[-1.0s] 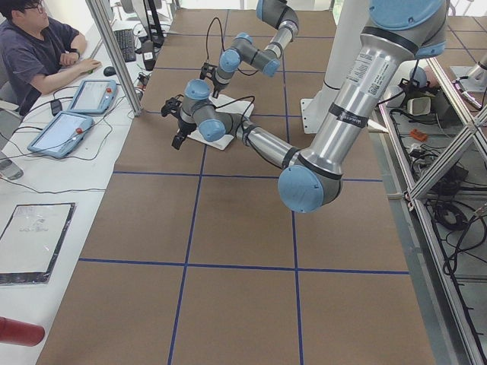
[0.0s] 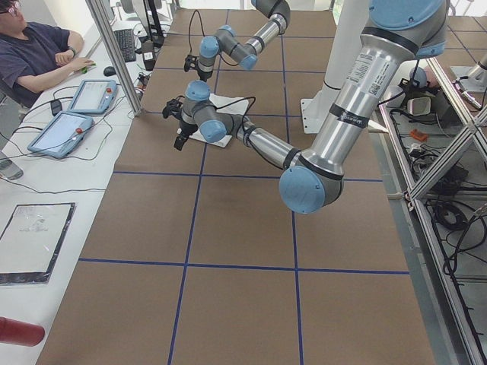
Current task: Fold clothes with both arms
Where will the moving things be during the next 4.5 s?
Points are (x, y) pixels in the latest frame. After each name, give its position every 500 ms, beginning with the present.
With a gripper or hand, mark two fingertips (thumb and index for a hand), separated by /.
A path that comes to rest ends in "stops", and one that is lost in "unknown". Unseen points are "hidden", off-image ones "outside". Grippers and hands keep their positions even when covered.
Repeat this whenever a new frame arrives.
green-handled stick: (93, 53) (76, 41) (59, 28) (51, 22) (50, 22) (44, 25) stops
hand on the left: (58, 54)/(58, 62) (53, 34)/(51, 37) (49, 13)/(44, 13) (46, 4)/(40, 2) (40, 5)/(34, 2) (25, 8)/(18, 2) (26, 8)/(21, 2) (28, 7)/(24, 2) (34, 8)/(31, 3) (47, 11)/(44, 8)
hand on the right: (87, 59)/(95, 63) (75, 51)/(82, 54) (63, 42)/(69, 45) (60, 40)/(67, 44) (65, 43)/(75, 47) (69, 41)/(78, 47) (63, 41)/(72, 46) (57, 40)/(66, 44) (52, 42)/(60, 45) (49, 45)/(56, 48)
robot's left gripper: (180, 149)/(190, 136) (187, 160)/(199, 147) (184, 187)/(198, 170) (200, 232)/(211, 210) (216, 257)/(226, 233) (225, 260)/(231, 233) (226, 259)/(233, 233) (227, 261)/(233, 234) (228, 263)/(234, 237) (236, 267)/(240, 240)
robot's right gripper: (201, 92)/(204, 80) (200, 66)/(200, 54) (212, 34)/(209, 25) (236, 17)/(232, 9) (248, 12)/(246, 6) (247, 9)/(245, 2) (248, 9)/(247, 2) stops

